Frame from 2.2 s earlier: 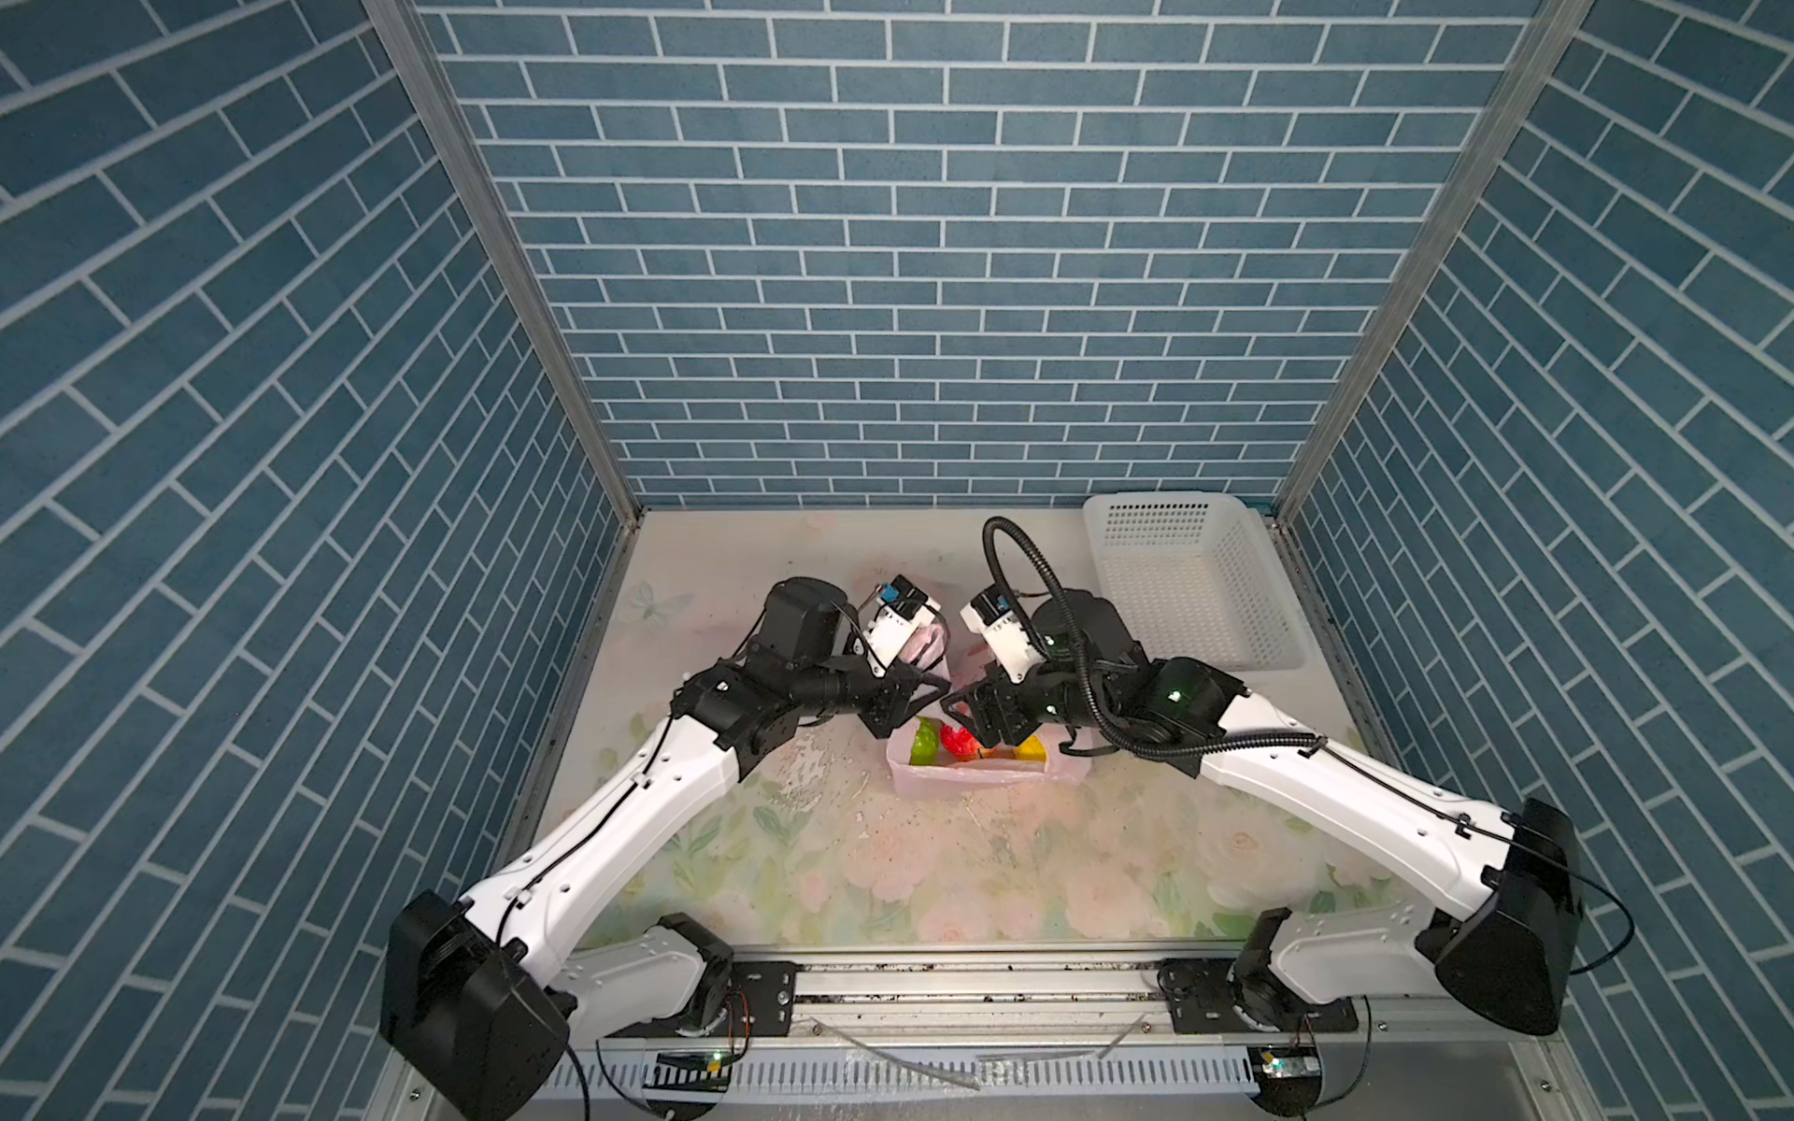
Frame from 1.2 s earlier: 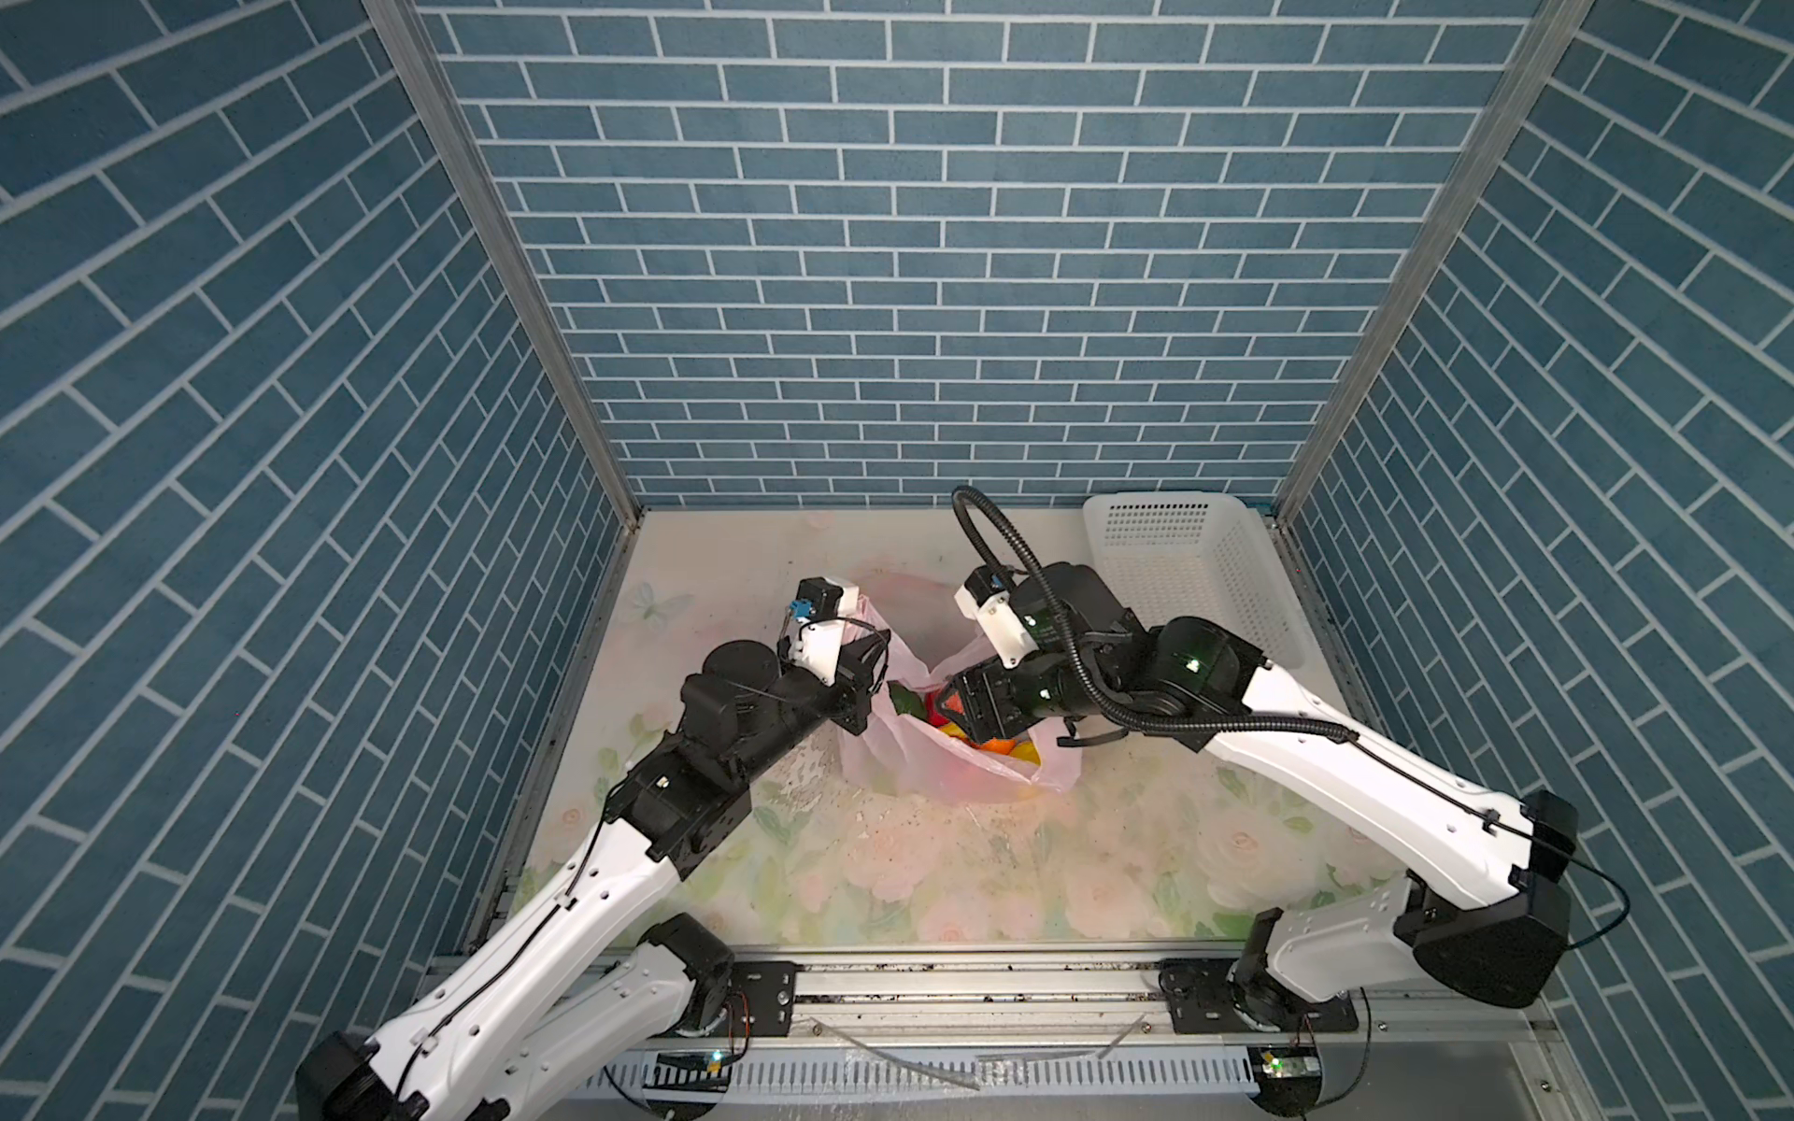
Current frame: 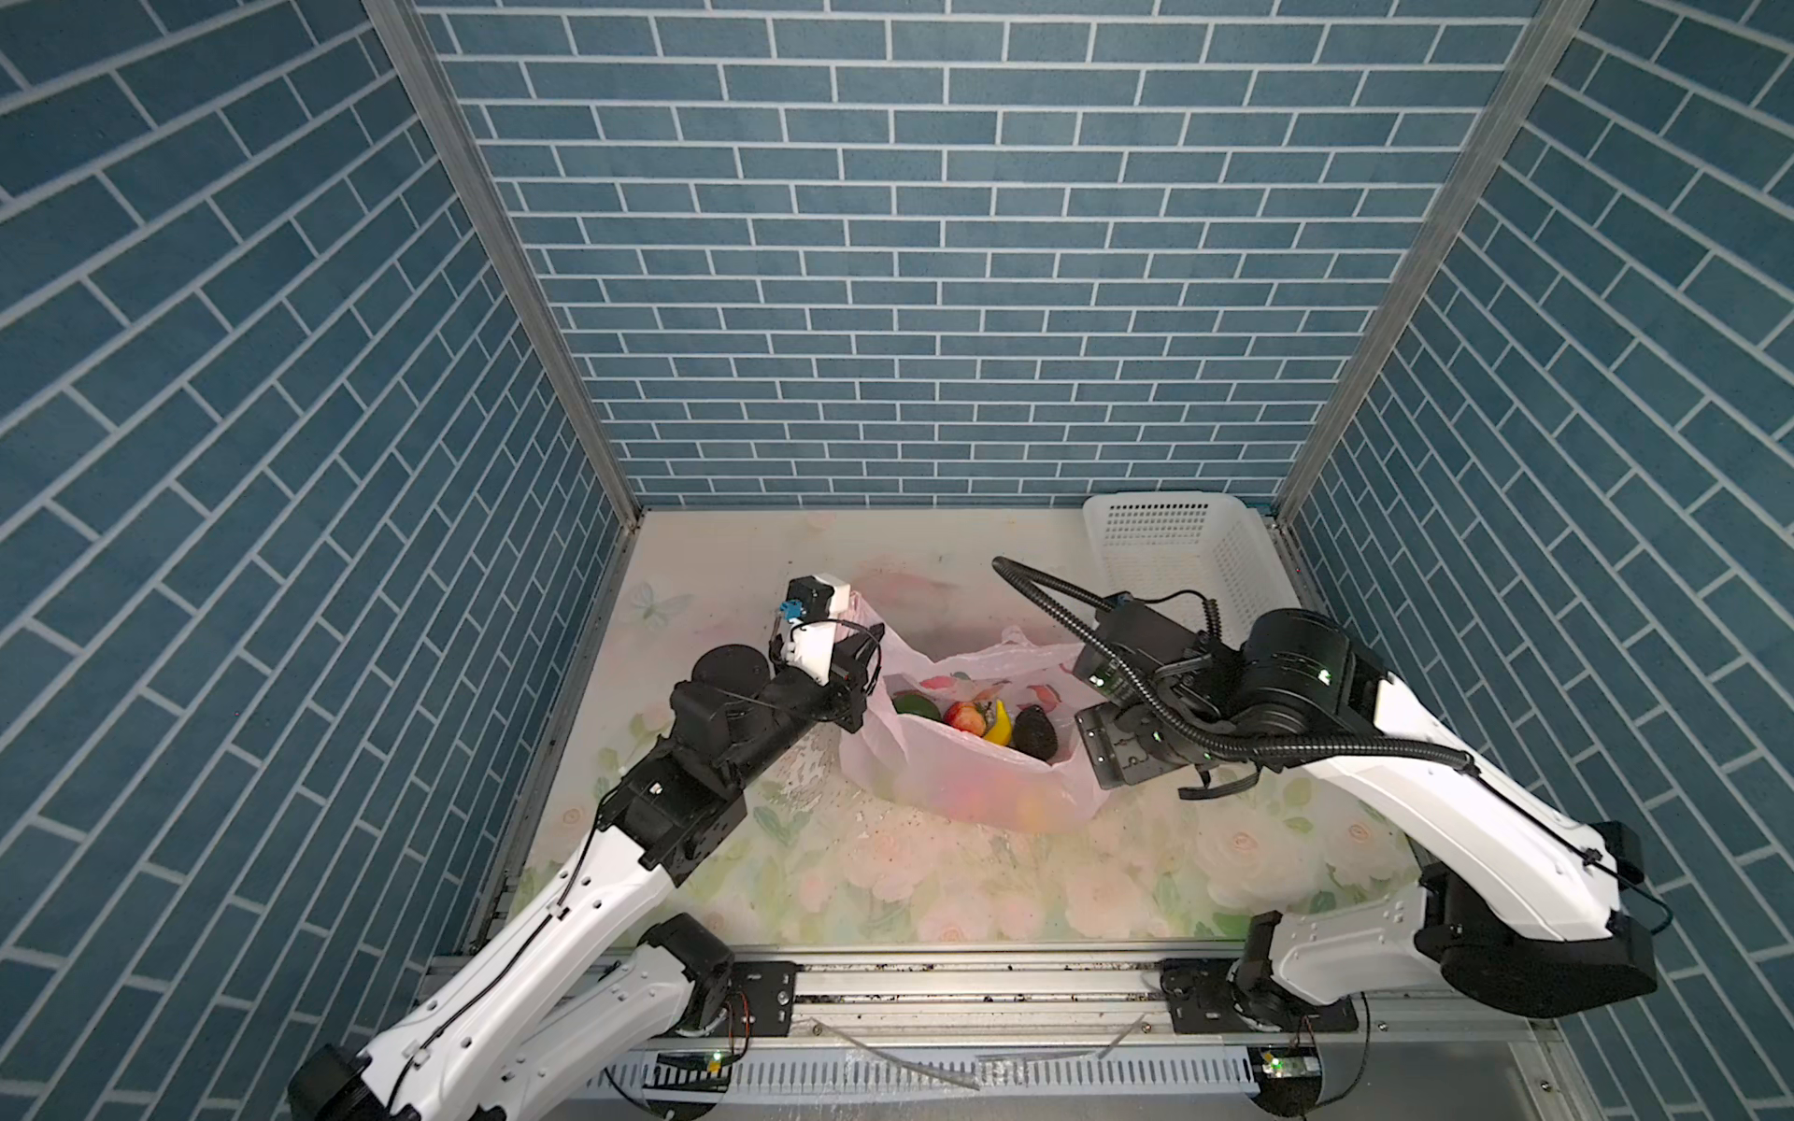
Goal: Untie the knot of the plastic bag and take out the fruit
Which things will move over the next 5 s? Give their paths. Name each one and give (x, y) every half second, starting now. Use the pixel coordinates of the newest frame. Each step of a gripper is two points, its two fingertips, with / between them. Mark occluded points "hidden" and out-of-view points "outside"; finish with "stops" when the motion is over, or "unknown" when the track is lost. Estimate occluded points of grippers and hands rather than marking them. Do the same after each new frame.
yellow banana: (995, 729) (995, 729) hidden hidden hidden (987, 709) (980, 716) (973, 723) stops
green fruit: (914, 709) (914, 709) (905, 709) (903, 717) (912, 699) (922, 689) (916, 722) (910, 755) (906, 765) stops
small yellow fruit: (1034, 804) (1037, 804) (1032, 804) (1026, 807) (1035, 785) (1043, 768) hidden hidden (1040, 779) hidden hidden
left gripper: (880, 636)/(875, 647) (880, 636)/(875, 647) (872, 636)/(866, 647) (872, 639)/(866, 650) (889, 665)/(883, 677) (908, 681)/(903, 692) (895, 720)/(897, 728) (883, 758)/(891, 765) (873, 771)/(884, 777) stops
right gripper: (1079, 720)/(1096, 768) (1088, 715)/(1110, 754) (945, 695)/(961, 729) (908, 723)/(928, 754) (938, 662)/(951, 695) (959, 622)/(967, 659) (967, 682)/(976, 718) (975, 741)/(986, 778) (931, 720)/(951, 757) (949, 732)/(966, 771) (951, 750)/(968, 789)

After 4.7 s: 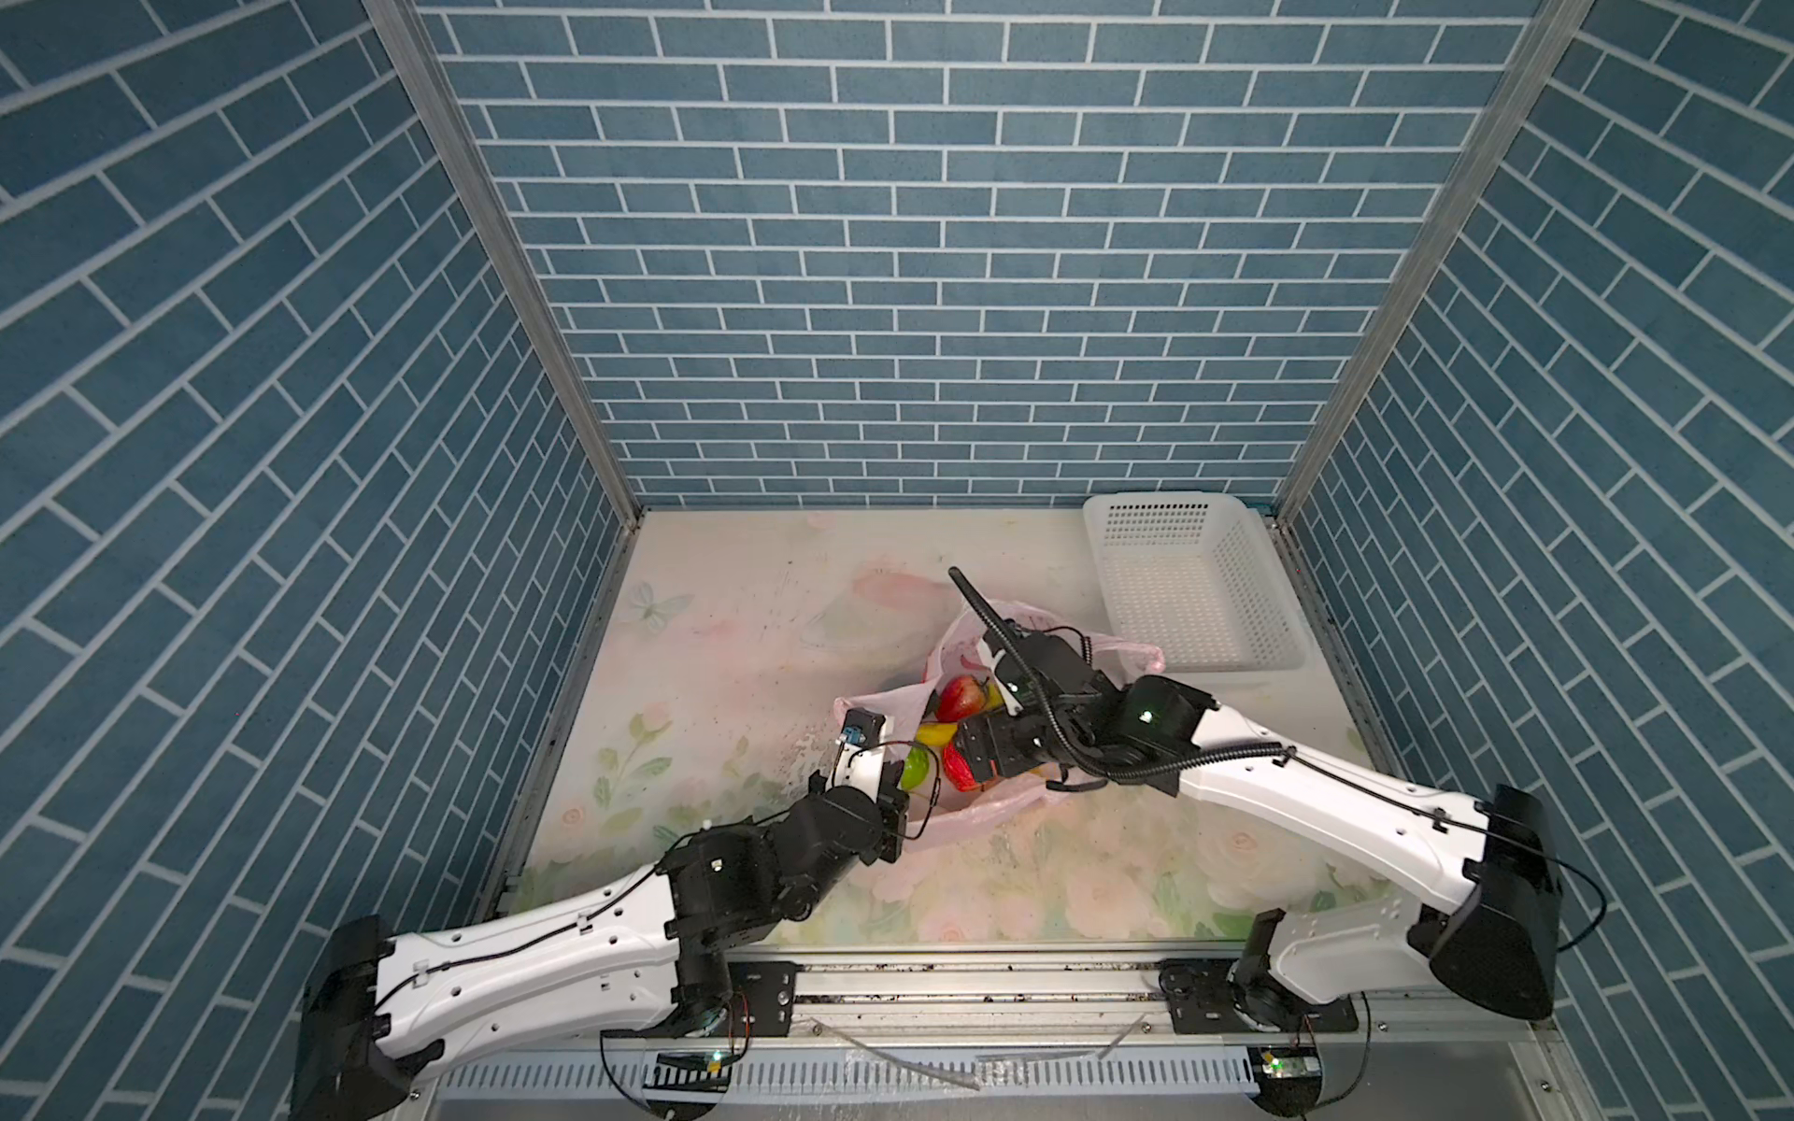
pink plastic bag: (995, 726) (995, 736) (995, 745) (996, 750) (998, 749) (993, 762) (995, 756) stops
bright red fruit: (964, 765) (964, 767) (964, 769) (964, 771) (964, 771) (969, 777) (974, 779) (975, 779) (969, 761) (978, 703) (1084, 591)
right gripper: (956, 737)/(973, 776) (947, 759)/(965, 798) (939, 780)/(958, 819) (933, 802)/(952, 842) (931, 825)/(951, 867) (953, 771)/(973, 804) (954, 759)/(976, 792) (953, 759)/(975, 793) (951, 744)/(966, 784) (961, 688)/(978, 730) (1070, 579)/(1084, 617)

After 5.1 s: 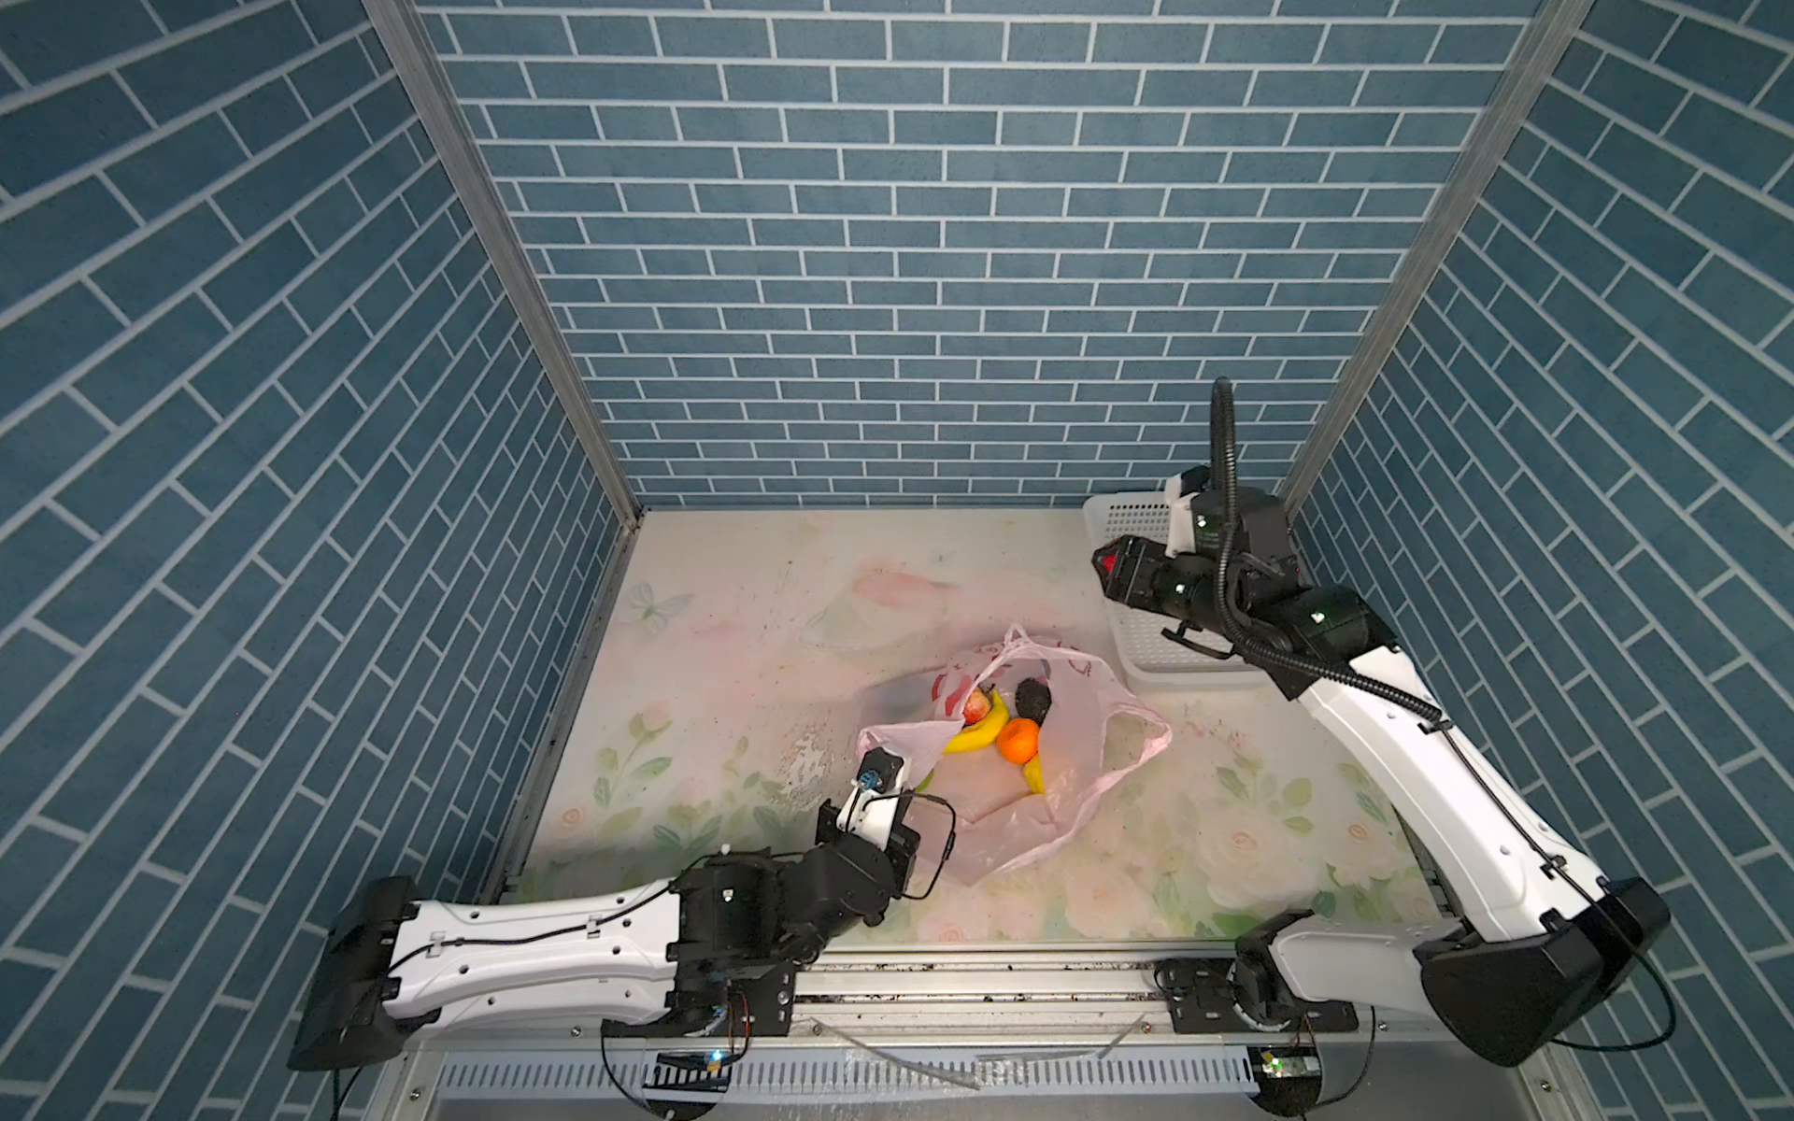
bright red fruit: (1110, 566) (1183, 589) (1183, 617) (1152, 625) (1152, 628) (1144, 617) stops
left gripper: (889, 796)/(900, 802) (886, 796)/(897, 802) (886, 796)/(897, 802) (886, 796)/(897, 802) (886, 793)/(897, 799) (883, 793)/(894, 799) (890, 791)/(901, 796) (897, 788)/(908, 794) (905, 789)/(916, 795) (920, 790)/(931, 796) (925, 789)/(936, 794)
right gripper: (1096, 555)/(1110, 591) (1166, 569)/(1189, 603) (1163, 594)/(1191, 628) (1169, 577)/(1200, 611) (1054, 580)/(1082, 617) (981, 709)/(1004, 745) (974, 730)/(995, 765) (967, 751)/(987, 785) (988, 748)/(1014, 780) (1000, 736)/(1031, 766) (998, 734)/(1029, 762)

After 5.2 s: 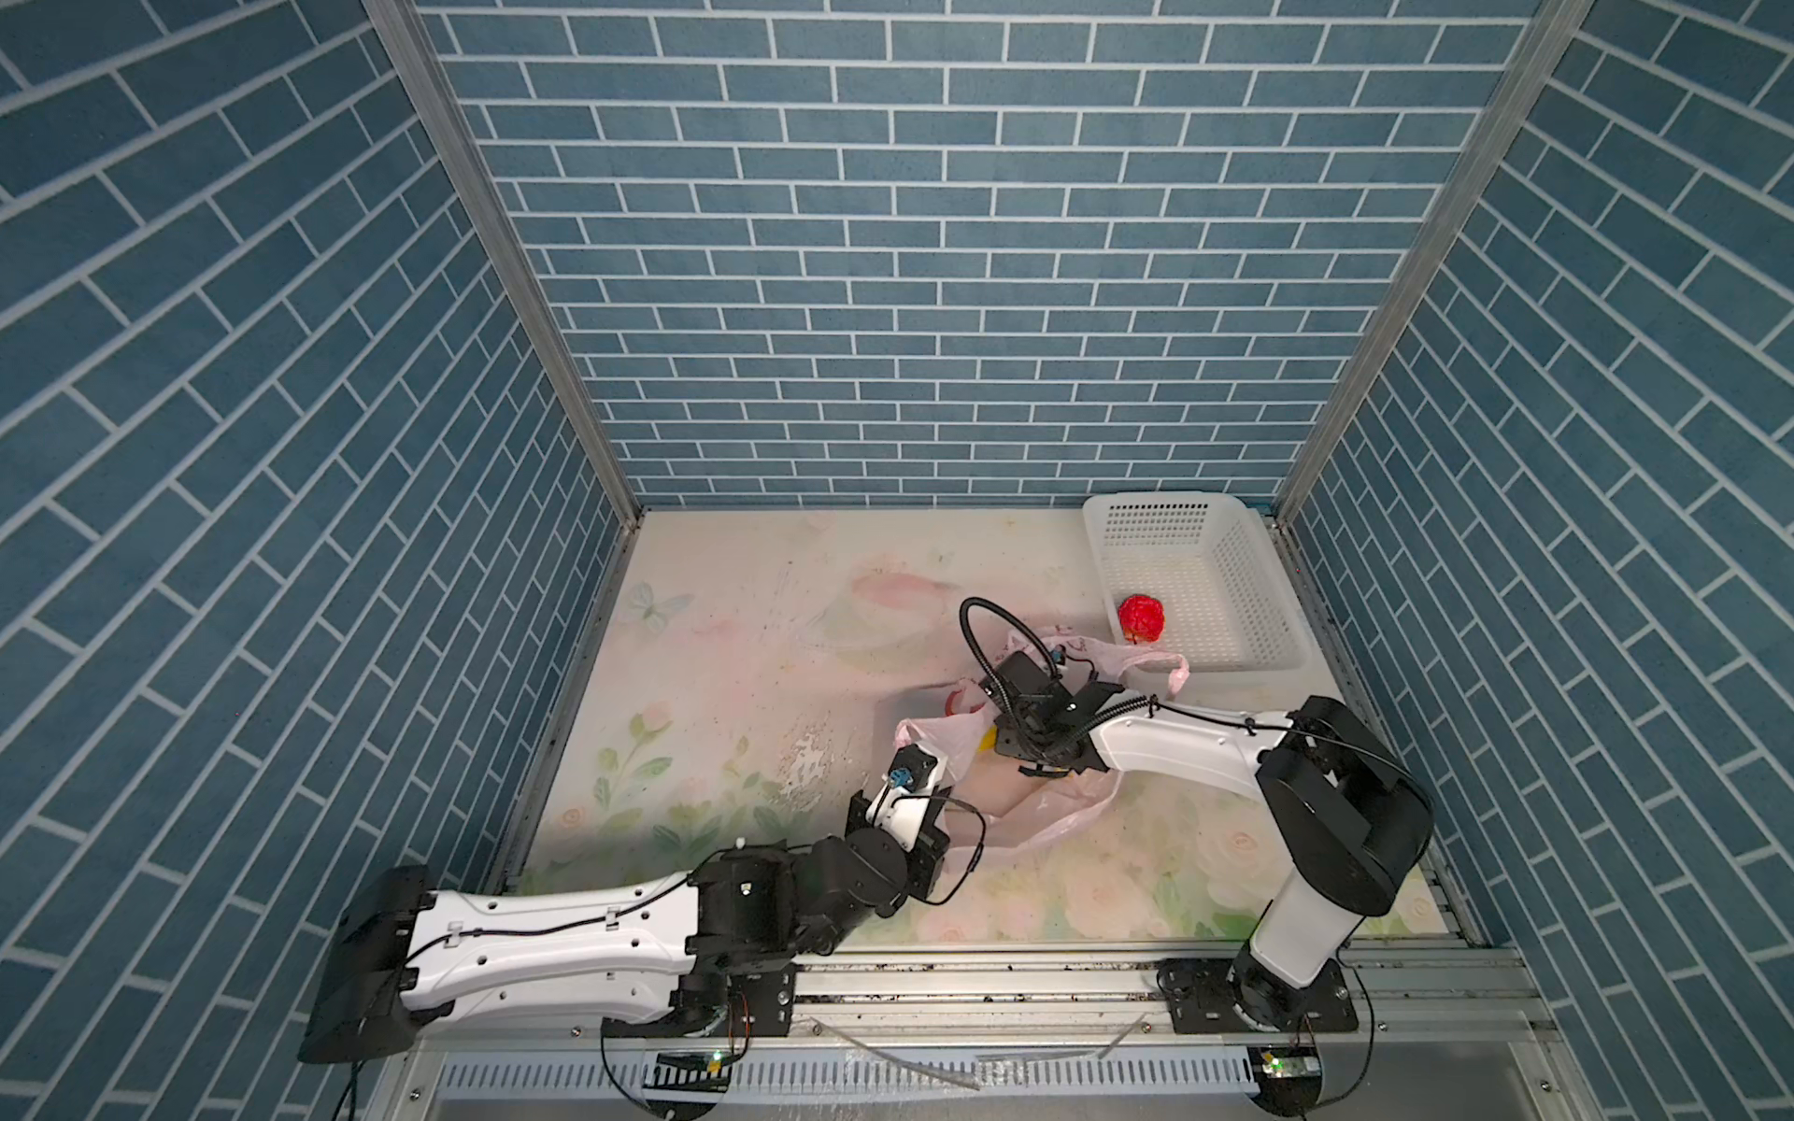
orange: hidden hidden (1031, 671) (1133, 581) (1194, 600) (1206, 631) (1214, 650) stops
left gripper: (922, 788)/(933, 793) (912, 784)/(923, 789) (908, 782)/(919, 788) (908, 782)/(919, 788) (908, 782)/(919, 788) (906, 782)/(918, 788) (905, 782)/(917, 788) (901, 782)/(913, 788) (891, 782)/(903, 788) (886, 782)/(897, 788) (905, 788)/(917, 793)
right gripper: (998, 734)/(1029, 762) (992, 714)/(1011, 753) (1020, 660)/(1030, 704) (1122, 566)/(1132, 606) (1180, 575)/(1199, 611) (1178, 575)/(1206, 609) (1139, 578)/(1168, 613) (1053, 628)/(1076, 665) (981, 740)/(1006, 779) (964, 773)/(975, 813) (956, 737)/(973, 768)

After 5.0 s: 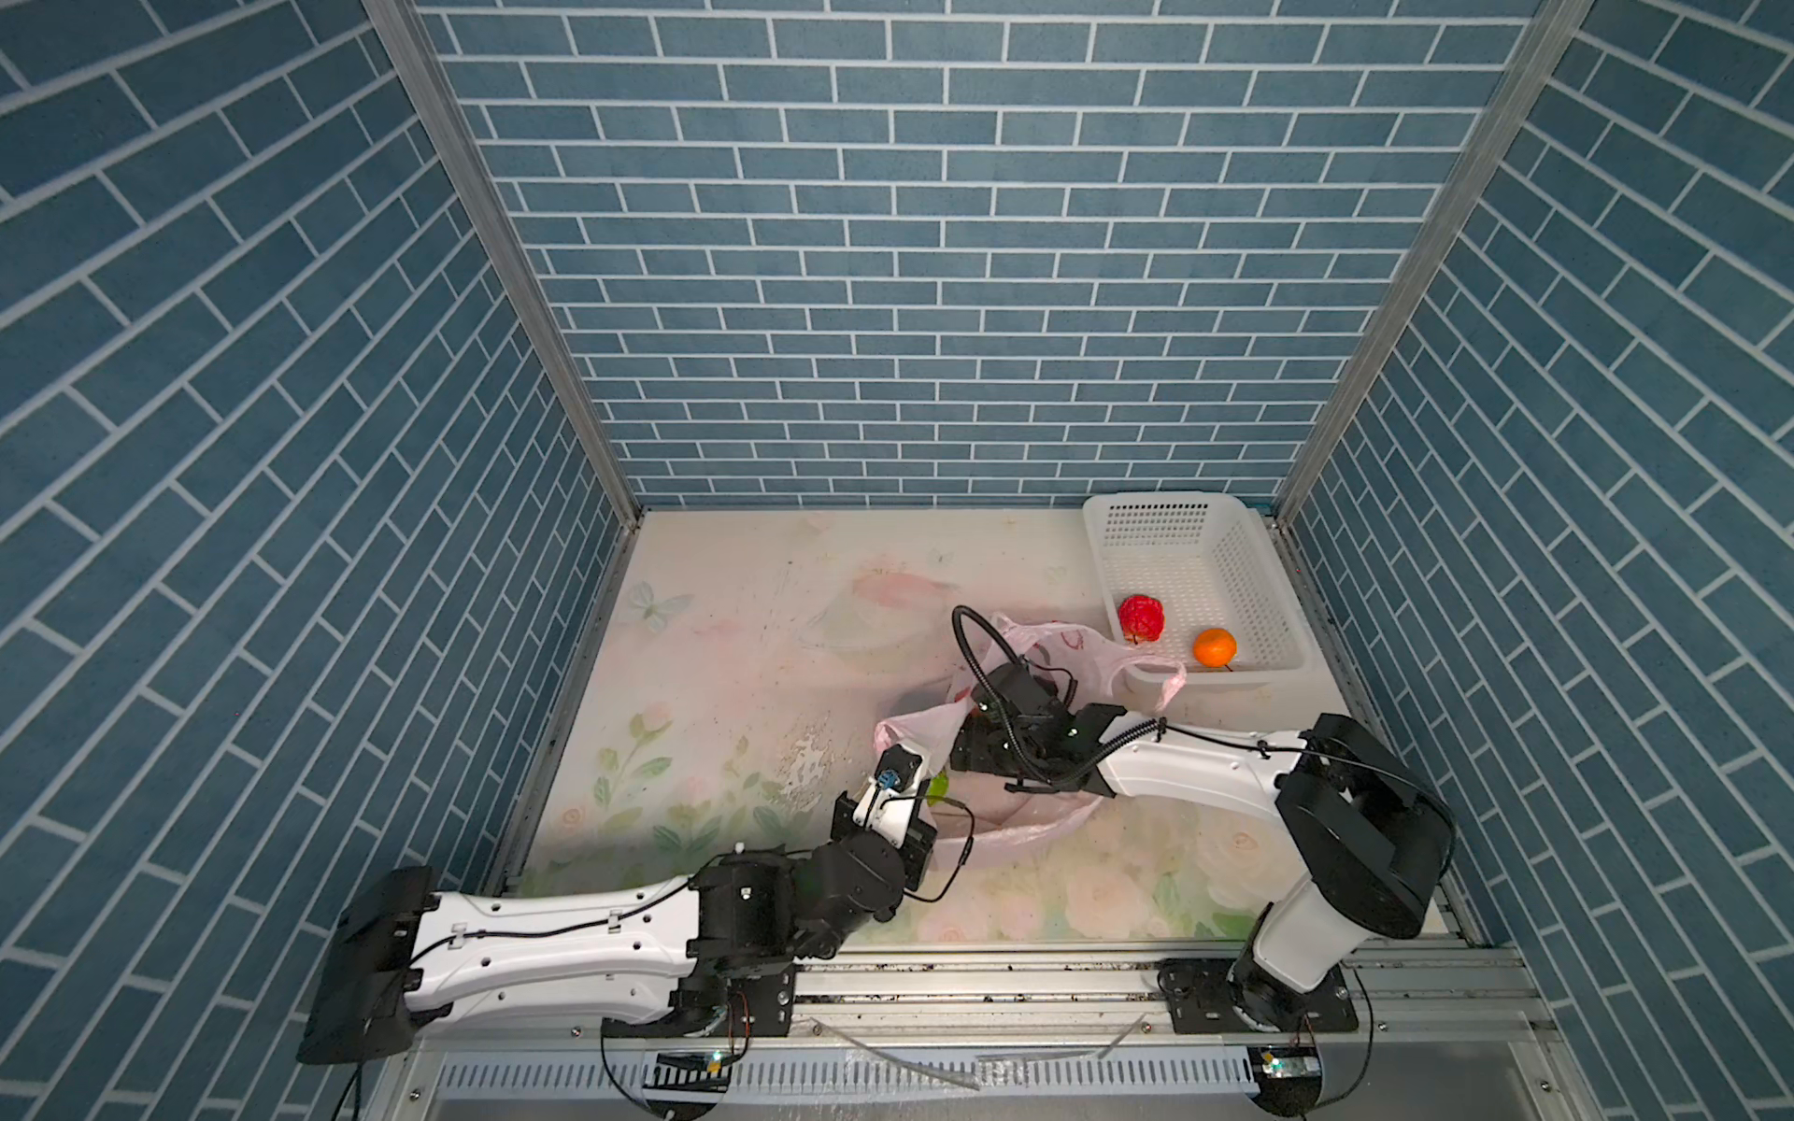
yellow banana: (987, 729) (988, 726) (990, 723) (990, 720) (984, 717) (987, 706) (991, 714) (1008, 705) (1065, 637) (1146, 588) (1179, 601)
right gripper: (956, 737)/(973, 768) (964, 726)/(985, 757) (973, 715)/(998, 745) (970, 712)/(995, 743) (959, 709)/(984, 740) (961, 698)/(987, 726) (973, 698)/(995, 728) (1006, 687)/(1022, 718) (1067, 627)/(1082, 658) (1146, 577)/(1164, 607) (1181, 582)/(1200, 611)

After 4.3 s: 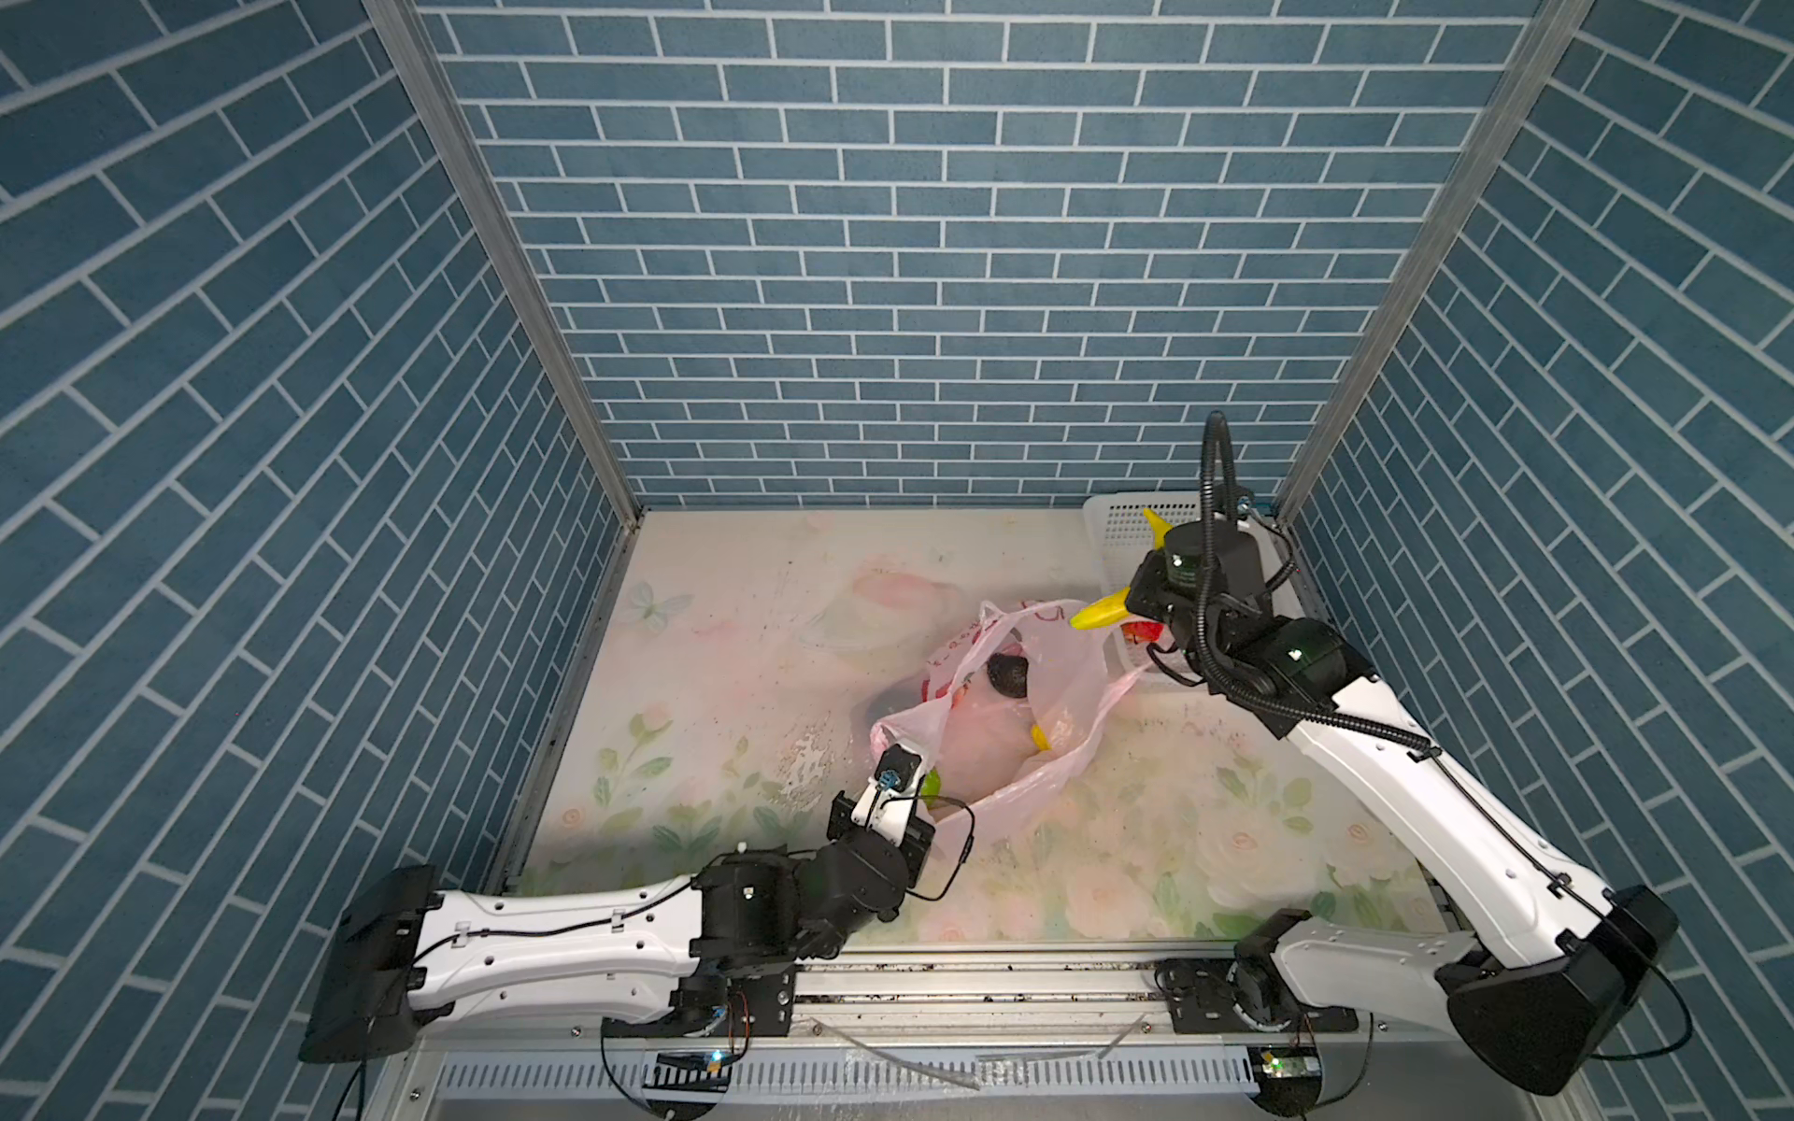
yellow banana: (1132, 583) (1166, 596) (1200, 608) (1177, 639) (1177, 639) hidden (1180, 636) stops
right gripper: (1132, 575)/(1149, 605) (1167, 580)/(1186, 610) (1203, 586)/(1222, 614) (1197, 580)/(1228, 617) (1123, 568)/(1154, 607) (1013, 622)/(1042, 660) (962, 702)/(987, 740) (995, 727)/(1018, 764) (1007, 723)/(1027, 759) (960, 720)/(974, 759) (921, 734)/(932, 773)

